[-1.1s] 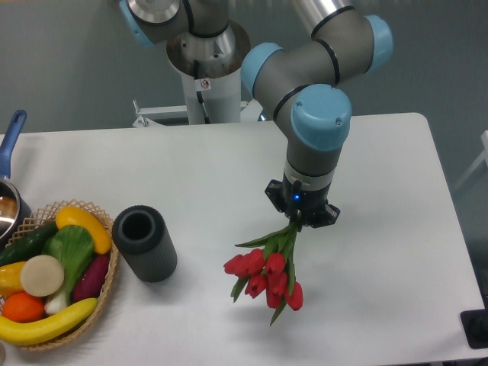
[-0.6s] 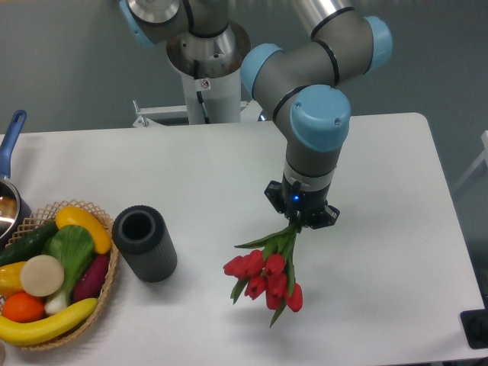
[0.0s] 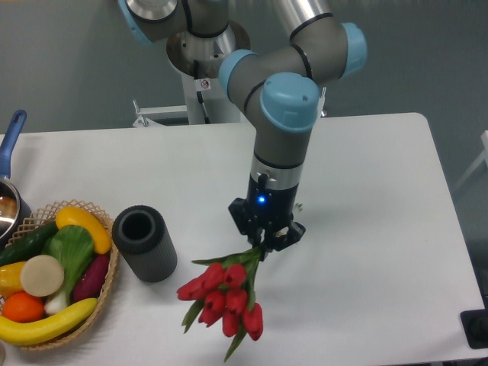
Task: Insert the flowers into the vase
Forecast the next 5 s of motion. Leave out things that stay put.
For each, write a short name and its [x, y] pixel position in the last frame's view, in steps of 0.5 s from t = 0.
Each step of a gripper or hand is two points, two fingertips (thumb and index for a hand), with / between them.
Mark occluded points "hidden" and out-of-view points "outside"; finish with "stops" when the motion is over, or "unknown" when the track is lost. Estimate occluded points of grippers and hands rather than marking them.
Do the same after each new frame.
red tulip bouquet: [230, 291] [155, 296] [59, 246] [58, 186] [65, 176] [68, 179] [82, 199] [97, 221] [111, 240] [112, 235] [113, 233]
gripper: [264, 253]/[264, 253] [197, 269]/[197, 269] [112, 252]/[112, 252] [88, 204]/[87, 204] [97, 202]/[95, 201] [99, 205]/[97, 202] [114, 214]/[110, 208] [132, 234]/[126, 226] [144, 244]/[122, 211] [151, 240]/[124, 201] [216, 216]/[179, 183]

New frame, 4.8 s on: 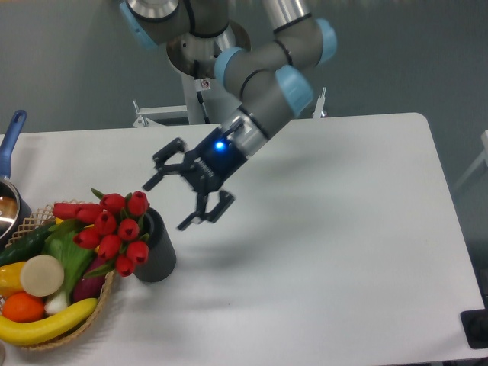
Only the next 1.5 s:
red tulip bouquet: [113, 233] [113, 233] [107, 226] [120, 263]
dark grey cylindrical vase: [145, 243] [145, 243] [141, 237] [155, 269]
human hand: outside [135, 293]/[195, 269] [128, 271]/[177, 245] [139, 298]/[185, 269]
gripper: [176, 229]/[145, 192] [283, 208]/[240, 182] [333, 218]/[286, 199] [347, 213]/[303, 200]

